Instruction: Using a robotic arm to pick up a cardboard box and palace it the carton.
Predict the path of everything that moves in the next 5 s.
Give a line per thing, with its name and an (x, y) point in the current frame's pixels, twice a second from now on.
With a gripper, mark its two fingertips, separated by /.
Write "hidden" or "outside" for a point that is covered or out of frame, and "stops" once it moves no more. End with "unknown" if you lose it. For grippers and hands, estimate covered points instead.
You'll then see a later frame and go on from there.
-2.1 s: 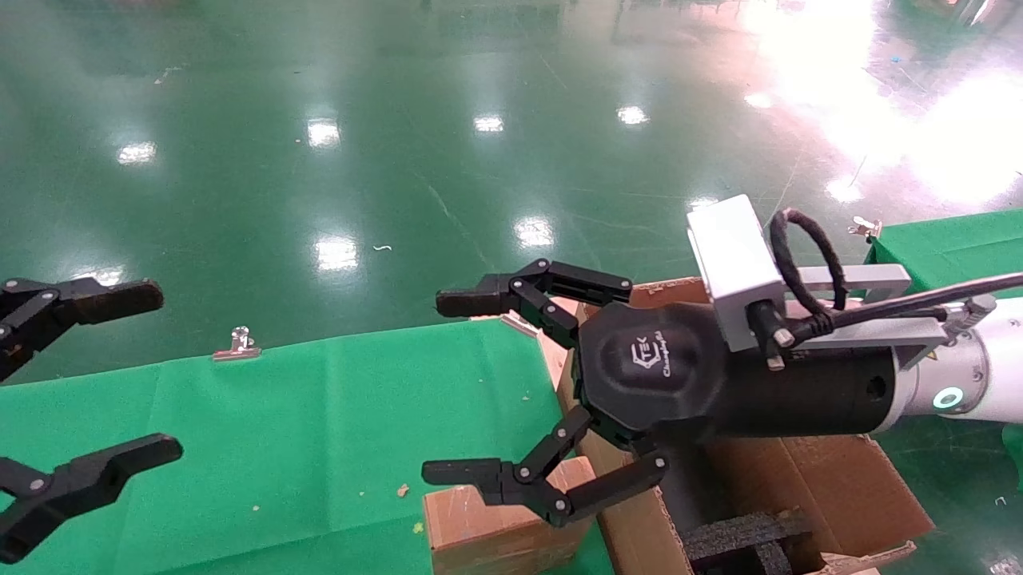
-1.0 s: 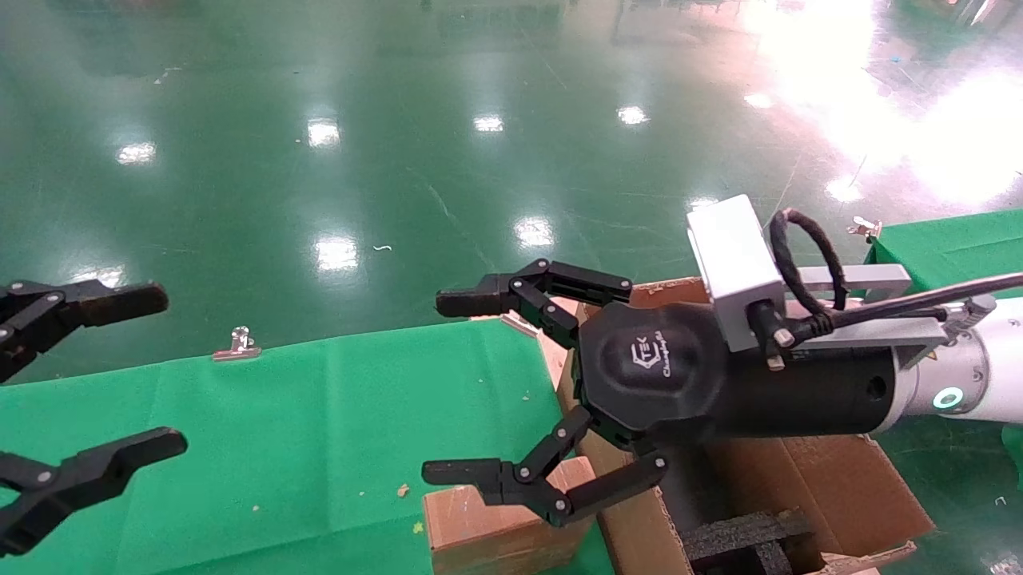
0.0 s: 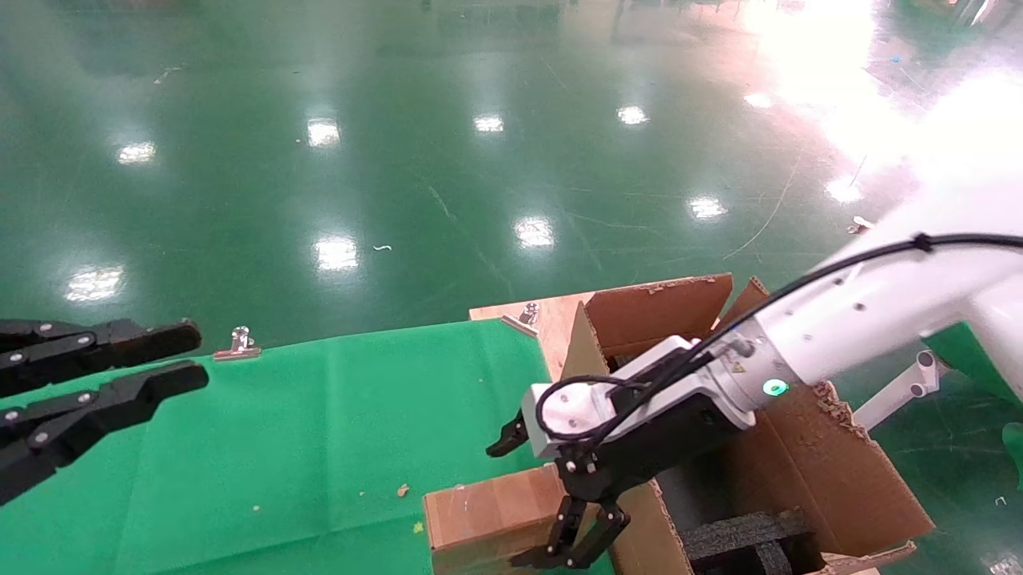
small brown cardboard box: (511, 524) (511, 524) (511, 524) (512, 526) (515, 538) (499, 444) (484, 351) (561, 322) (700, 337) (778, 373) (796, 390)
robot's left gripper: (73, 397)/(66, 353) (74, 378)/(72, 369) (74, 384)/(70, 363) (69, 412)/(58, 342) (49, 450)/(32, 322) (39, 463)/(21, 317) stops
robot's right gripper: (515, 552)/(493, 466) (545, 552)/(511, 476) (549, 552)/(512, 478) (542, 549)/(512, 486) (531, 538)/(515, 503) (514, 480)/(505, 462) (496, 345)/(489, 328) (580, 277)/(575, 261) (727, 298)/(723, 283) (783, 356)/(784, 343) (802, 370)/(809, 361)

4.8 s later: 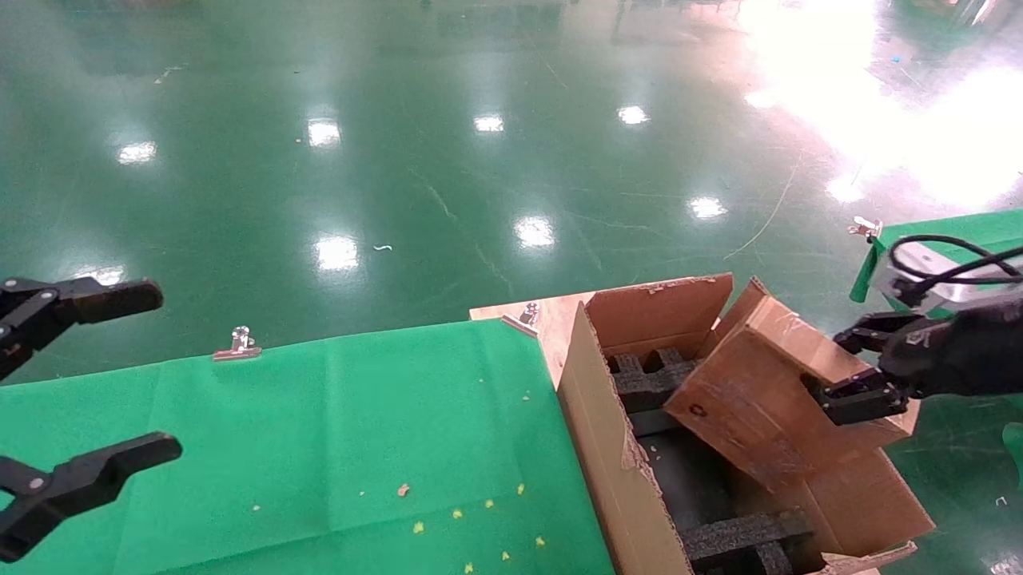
small brown cardboard box: (791, 393) (804, 385) (795, 392) (810, 395) (812, 404) (797, 418) (782, 429) (771, 438) (765, 447) (760, 449) (734, 462)
robot's right gripper: (792, 369)/(797, 359) (808, 366)/(816, 359) (811, 369)/(820, 364) (825, 369)/(835, 366) (821, 377)/(831, 374) (808, 391)/(818, 388) (788, 408)/(798, 405) (774, 426)/(782, 423) (765, 440)/(774, 436) (762, 439)/(779, 432) (730, 389)/(765, 371)

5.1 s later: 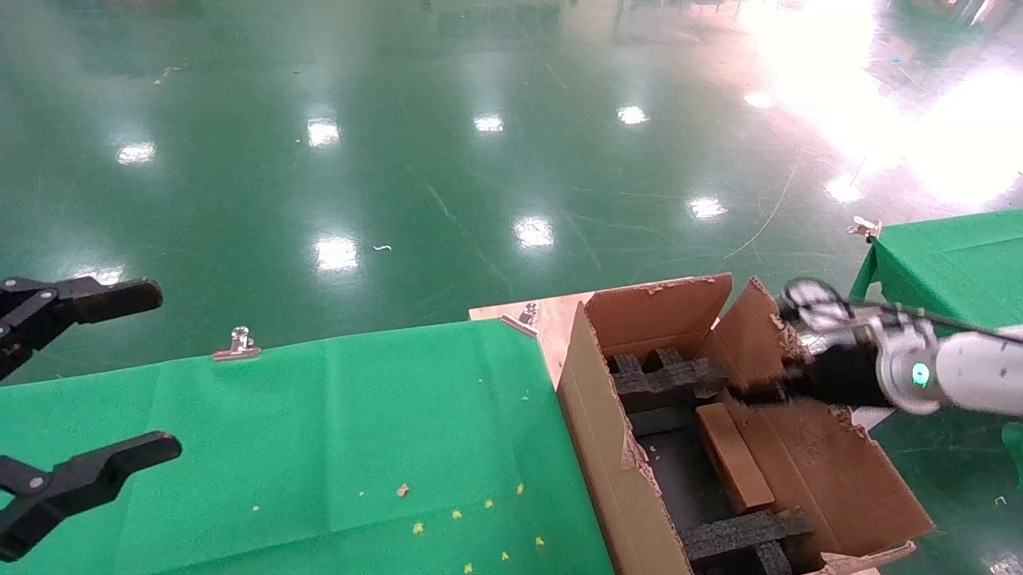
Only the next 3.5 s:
robot's right gripper: (713, 369)/(749, 347) (594, 368)/(624, 317) (565, 405)/(588, 341) (522, 409)/(543, 338) (463, 427)/(479, 339) (425, 446)/(435, 337) (425, 461)/(431, 329) (432, 464)/(437, 326)

